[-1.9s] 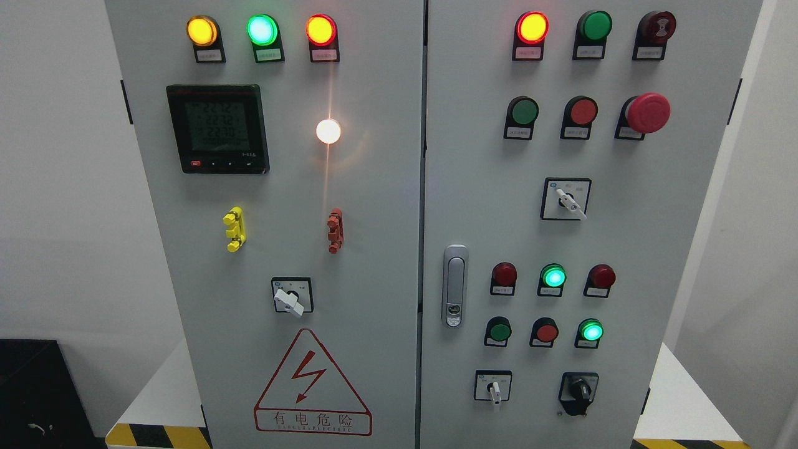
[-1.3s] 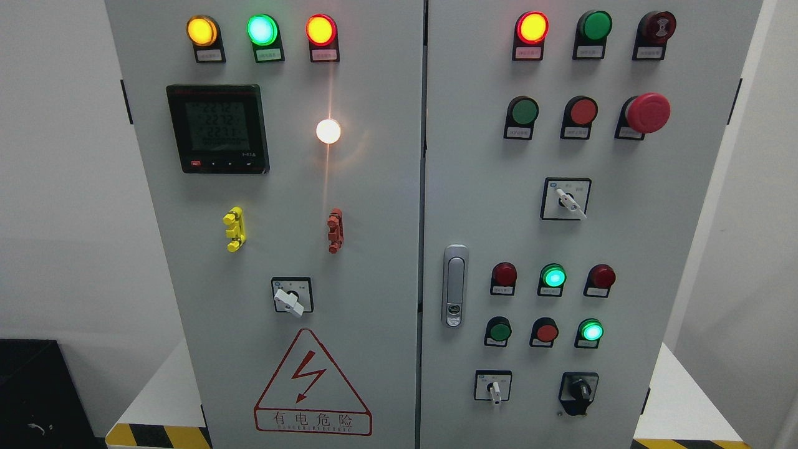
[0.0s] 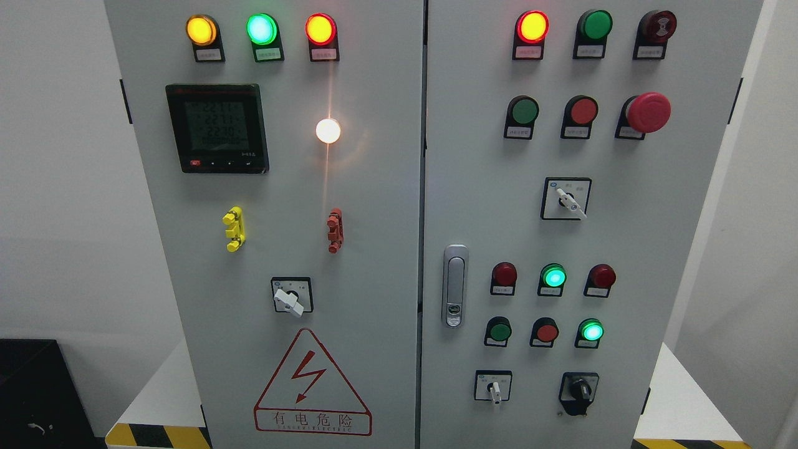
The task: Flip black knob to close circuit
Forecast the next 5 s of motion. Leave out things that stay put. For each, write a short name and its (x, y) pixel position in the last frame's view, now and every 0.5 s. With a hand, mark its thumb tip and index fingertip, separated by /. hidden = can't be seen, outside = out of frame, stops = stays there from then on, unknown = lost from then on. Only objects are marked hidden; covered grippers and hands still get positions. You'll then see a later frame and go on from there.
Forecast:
five-fingered robot hand: outside outside outside outside outside outside outside (549, 424)/(597, 423) (554, 414)/(603, 413) (562, 403)/(611, 403) (567, 399)/(618, 400)

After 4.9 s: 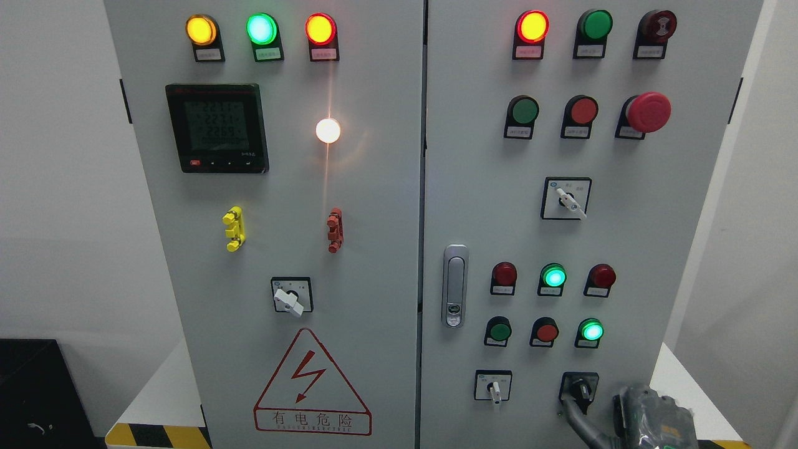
five-fingered robot hand: (566, 398)/(617, 400) (570, 402)/(623, 400) (581, 407)/(631, 400) (586, 409)/(634, 399) (585, 407)/(634, 398) (577, 403)/(627, 398) (568, 399)/(619, 398) (556, 404)/(606, 400) (556, 419)/(607, 411) outside outside

